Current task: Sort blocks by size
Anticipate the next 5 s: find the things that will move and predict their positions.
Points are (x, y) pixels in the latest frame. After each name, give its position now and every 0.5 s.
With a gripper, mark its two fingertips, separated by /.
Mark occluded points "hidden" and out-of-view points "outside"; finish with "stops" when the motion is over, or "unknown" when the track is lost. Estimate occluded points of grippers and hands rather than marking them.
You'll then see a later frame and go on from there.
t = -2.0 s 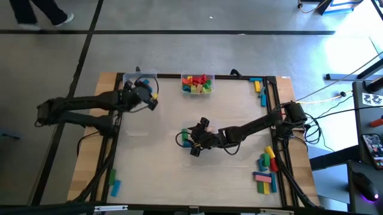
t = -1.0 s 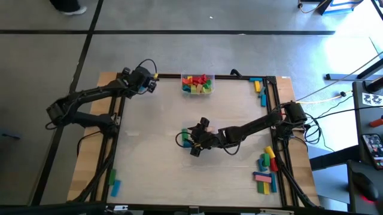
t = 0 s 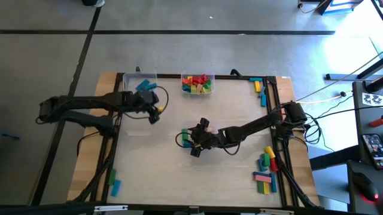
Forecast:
robot's left gripper: (158, 102)/(161, 109) (158, 128)/(158, 136) (160, 141)/(159, 149) (154, 155)/(151, 164) (136, 164)/(136, 173) (118, 184)/(118, 186) (108, 182)/(108, 182) (111, 182)/(111, 182) (117, 179)/(117, 179) (117, 179)/(117, 179) (117, 186)/(117, 186)

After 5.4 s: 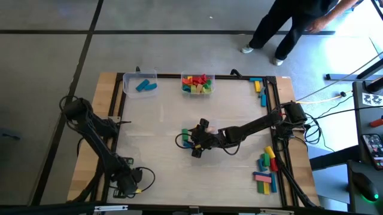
blue rectangular block: hidden hidden (146, 162) (147, 163) (147, 163) (147, 163) hidden hidden (152, 126) (151, 99) (150, 85)
robot's left gripper: (128, 182)/(128, 182) (144, 164)/(144, 164) (144, 164)/(144, 165) (144, 161)/(145, 168) (144, 158)/(146, 166) (145, 158)/(148, 166) (145, 158)/(146, 163) (144, 150)/(145, 154) (152, 123)/(154, 127) (150, 98)/(153, 102) (146, 82)/(149, 85)

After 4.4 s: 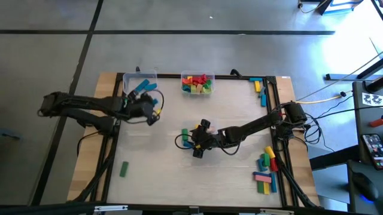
blue rectangular block: (151, 103) (150, 85) hidden hidden (151, 87) stops
robot's left gripper: (151, 103)/(153, 106) (146, 85)/(149, 88) (143, 76)/(147, 79) (144, 79)/(150, 84) (149, 99)/(153, 105) (142, 125)/(145, 131) (135, 141)/(140, 145) (126, 151)/(132, 155) (122, 161)/(128, 165) (123, 165)/(129, 169) (124, 165)/(128, 168)

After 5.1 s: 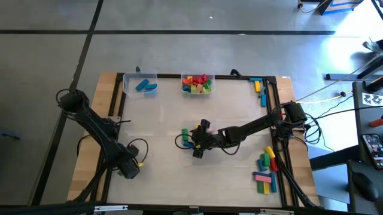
long green block: (123, 168) hidden hidden hidden hidden hidden (148, 82) stops
robot's left gripper: (125, 165)/(128, 168) (126, 158)/(128, 161) (142, 138)/(144, 141) (147, 110)/(150, 113) (147, 90)/(150, 92) (141, 77)/(145, 79) (148, 82)/(153, 86) (156, 103)/(159, 109) (159, 116)/(162, 122) (161, 120)/(163, 127) (161, 121)/(163, 128)
robot's right gripper: (187, 141)/(190, 132) (187, 141)/(190, 132) (188, 141)/(191, 132) (188, 141)/(191, 132) (188, 141)/(191, 132) (188, 141)/(191, 132) (189, 143)/(191, 133) (208, 152)/(210, 142) (236, 159)/(241, 150) (256, 166)/(264, 160) (257, 169)/(267, 165)

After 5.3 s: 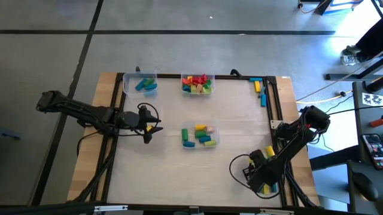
blue block: hidden hidden hidden hidden hidden (209, 98) hidden hidden hidden hidden (199, 78)
robot's right gripper: (255, 170)/(264, 167) (253, 169)/(261, 166) (253, 165)/(254, 164) (236, 154)/(237, 153) (216, 130)/(218, 129) (208, 100)/(209, 99) (204, 78)/(206, 77) (204, 71)/(205, 70) (200, 75)/(204, 71) (195, 75)/(201, 70) (200, 84)/(205, 77)

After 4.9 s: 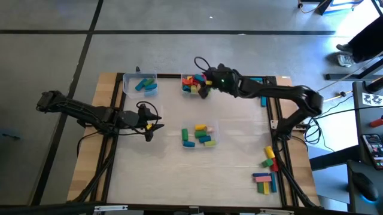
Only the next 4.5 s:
robot's right gripper: (196, 80)/(202, 73) (219, 108)/(224, 100) (238, 140)/(244, 134) (253, 156)/(260, 150) (265, 164)/(273, 160) (267, 163)/(274, 159) (264, 165)/(270, 161) (258, 166)/(262, 163) (239, 157)/(243, 153) (224, 139)/(227, 135)

